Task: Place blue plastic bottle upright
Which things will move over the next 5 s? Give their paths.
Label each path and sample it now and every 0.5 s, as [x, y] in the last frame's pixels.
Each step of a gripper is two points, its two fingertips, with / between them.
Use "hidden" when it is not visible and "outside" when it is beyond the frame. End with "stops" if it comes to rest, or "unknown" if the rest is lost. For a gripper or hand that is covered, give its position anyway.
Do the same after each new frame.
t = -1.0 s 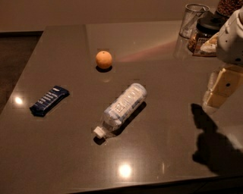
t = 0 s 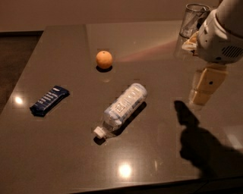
clear plastic bottle with blue label: [122, 109] [122, 109] [122, 109] [122, 109] [122, 109] [122, 109] [122, 109] [125, 110] [127, 102] [128, 89] [129, 80]
robot gripper: [194, 108]/[183, 47] [177, 112]/[158, 54] [161, 116]/[133, 61] [148, 121]/[115, 69] [144, 128]/[109, 79] [139, 135]/[102, 89] [136, 136]/[105, 97] [128, 126]/[114, 106] [127, 116]/[117, 96] [125, 101]/[120, 80] [122, 90]/[123, 71]

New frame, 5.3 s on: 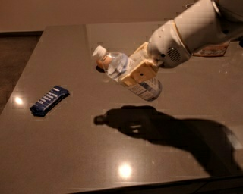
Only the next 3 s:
clear plastic bottle with blue label: [129, 75] [128, 72] [130, 70] [131, 73] [131, 77] [130, 81] [131, 83]
robot gripper: [120, 82]/[124, 64] [119, 78]/[124, 63] [122, 77]/[126, 64] [124, 81]/[129, 67] [124, 85]/[129, 70] [124, 88]/[129, 73] [125, 89]/[130, 75]

